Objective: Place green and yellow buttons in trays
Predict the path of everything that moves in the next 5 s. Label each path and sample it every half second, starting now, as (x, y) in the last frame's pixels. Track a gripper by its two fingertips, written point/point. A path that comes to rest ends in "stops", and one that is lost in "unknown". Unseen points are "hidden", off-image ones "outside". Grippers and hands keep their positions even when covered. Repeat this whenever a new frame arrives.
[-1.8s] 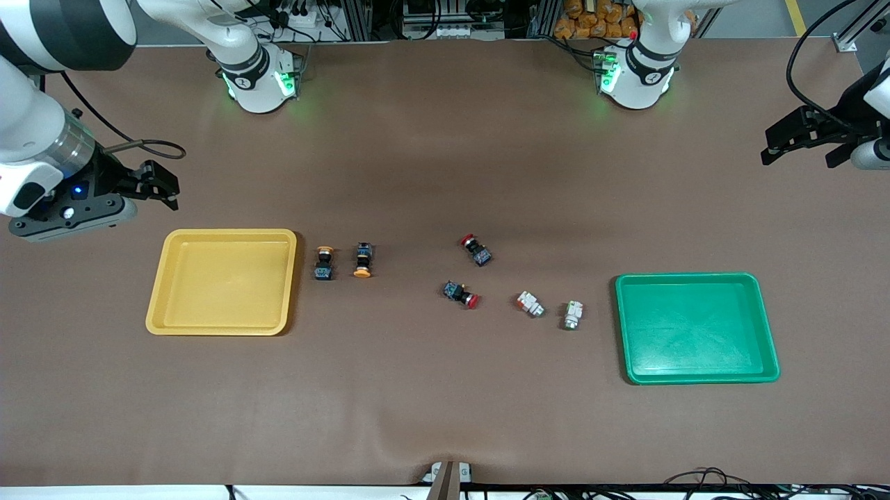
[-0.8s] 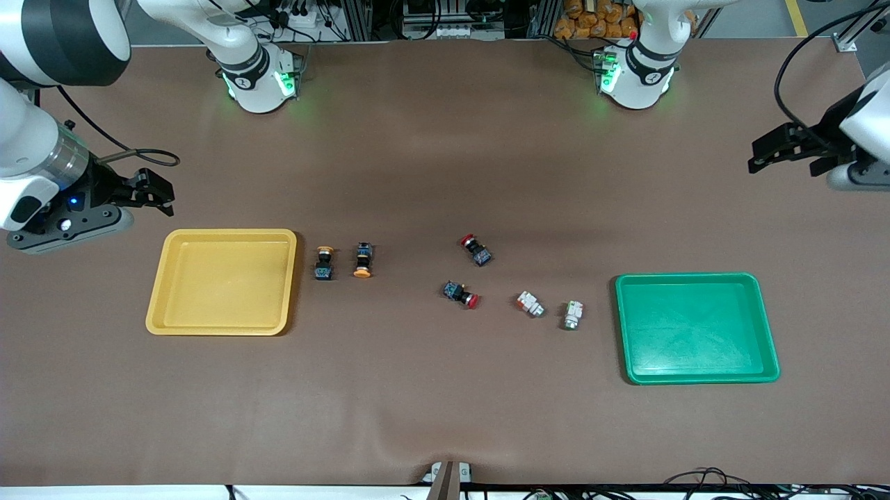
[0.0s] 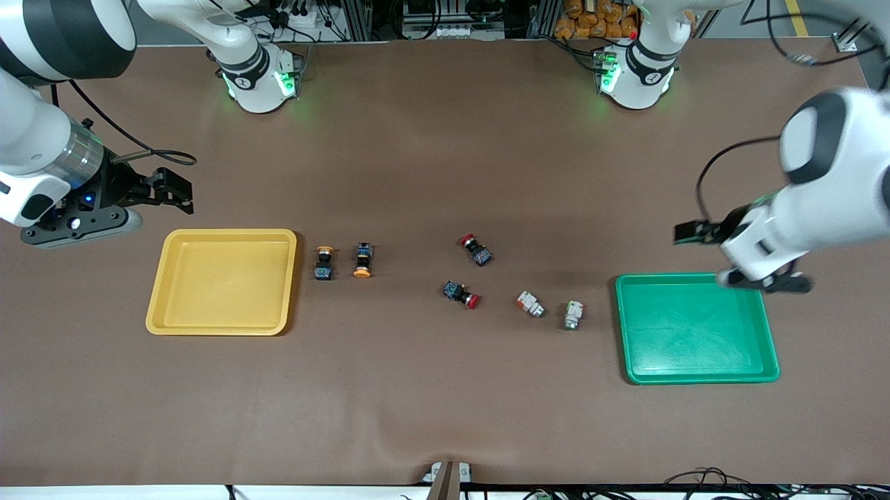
white button with green part: (573, 315) (573, 315) (573, 315) (573, 315) (573, 315) (573, 315) hidden hidden (602, 336) hidden hidden
robot's left gripper: (678, 240)/(724, 244) (628, 285)/(671, 290) (597, 314)/(635, 318) (565, 319)/(603, 323) (563, 317)/(601, 320) (557, 314)/(592, 316) (563, 313)/(582, 313) (568, 324)/(581, 323) (608, 334)/(622, 333) (634, 324)/(648, 323) (637, 311)/(652, 311)
robot's right gripper: (137, 222)/(191, 209) (145, 226)/(199, 216) (227, 258)/(275, 254) (278, 287)/(320, 285) (289, 294)/(328, 291) (292, 270)/(330, 267) (302, 273)/(338, 270) (306, 273)/(342, 270) (314, 273)/(348, 269) (323, 275)/(339, 273) (322, 275)/(337, 274)

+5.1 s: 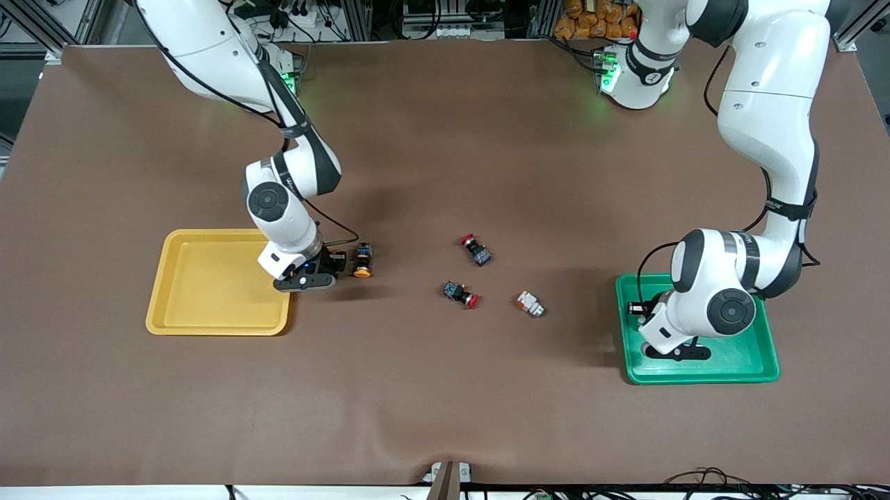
black button with yellow cap: hidden hidden hidden (210, 252) (182, 250) (171, 256) (174, 269) (182, 274) (190, 278) (196, 281) (198, 282)
white button with orange tab: (530, 304) (530, 304) (530, 304) (530, 304) (530, 304) hidden hidden hidden hidden (571, 323) (628, 321)
robot's left gripper: (636, 310)/(651, 310) (629, 309)/(658, 310) (615, 316)/(655, 316) (562, 309)/(602, 304) (530, 318)/(565, 308) (514, 323)/(548, 309) (513, 317)/(546, 303) (512, 312)/(533, 301) (521, 314)/(532, 308) (574, 332)/(586, 325) (678, 331)/(692, 328)
robot's right gripper: (320, 275)/(335, 274) (298, 266)/(315, 264) (260, 274)/(277, 271) (220, 267)/(237, 263) (177, 262)/(194, 259) (179, 272)/(196, 269) (174, 286)/(191, 283) (184, 292)/(201, 289) (196, 292)/(212, 288) (191, 295)/(217, 289) (185, 295)/(221, 286)

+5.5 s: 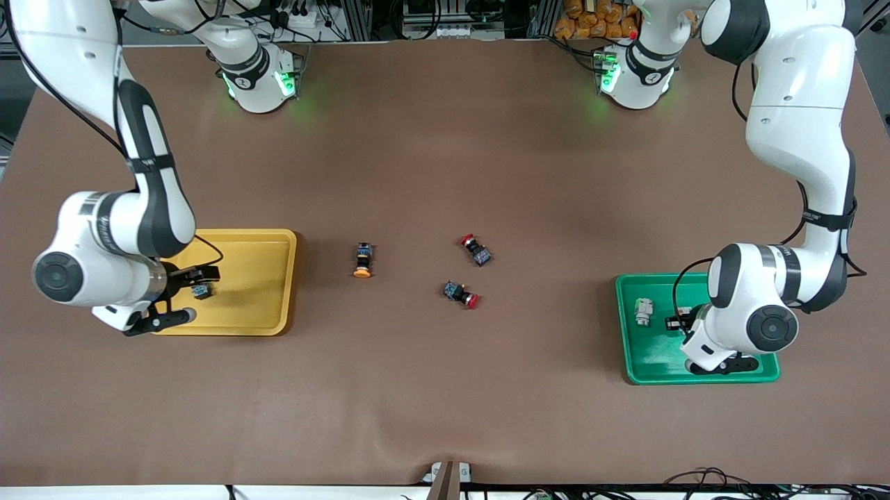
black button with yellow cap: (363, 260) (363, 260) (363, 260) (363, 260) (363, 260) (363, 260) (363, 260) (358, 259) (347, 258) (337, 256) (289, 263)
robot's left gripper: (676, 322)/(691, 321) (677, 323)/(704, 321) (695, 330)/(739, 325) (737, 276)/(787, 269) (738, 224)/(790, 219) (742, 202)/(794, 196) (753, 204)/(807, 197) (765, 190)/(824, 190) stops
robot's right gripper: (177, 287)/(216, 277) (209, 282)/(249, 279) (275, 275)/(314, 276) (306, 271)/(343, 273) (334, 261)/(370, 265) (346, 259)/(381, 262) (355, 257)/(384, 259) (368, 257)/(380, 258) (366, 255)/(379, 256) (352, 242)/(365, 243) (286, 257)/(301, 256)

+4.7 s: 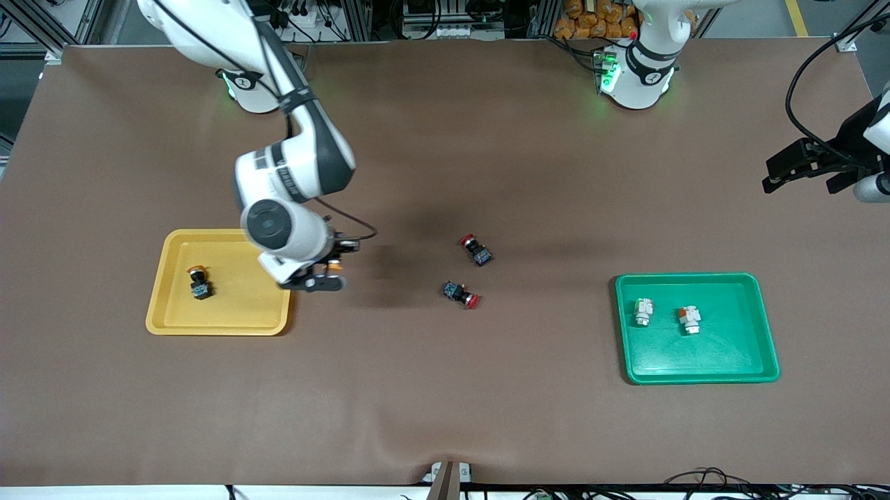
black button with yellow cap: (332, 256) (265, 267) (228, 275) (209, 280) (217, 287) (236, 293) stops
robot's right gripper: (331, 247)/(346, 247) (262, 262)/(277, 261) (224, 271)/(238, 268) (206, 271)/(220, 268) (213, 283)/(227, 280) (232, 291)/(245, 287) (226, 294)/(246, 287) (212, 288)/(248, 274) (177, 280)/(218, 264) (157, 277)/(201, 259) (141, 266)/(188, 250)

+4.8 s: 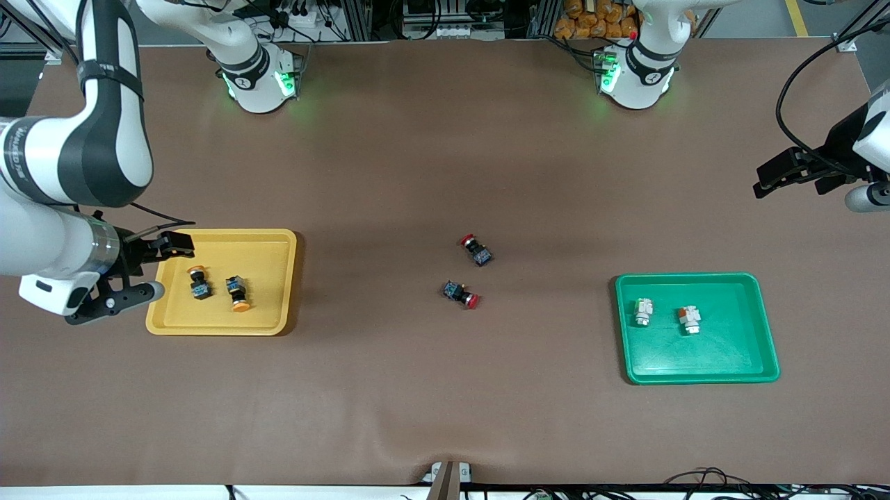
robot's right gripper: (144, 269)/(191, 252) (144, 256)/(191, 242) (157, 250)/(202, 237) (160, 249)/(206, 235) (133, 237)/(181, 228) (129, 233)/(177, 224) (132, 226)/(180, 217) (132, 222)/(179, 212) (126, 222)/(174, 213) (119, 221)/(167, 212) (94, 218)/(144, 208)

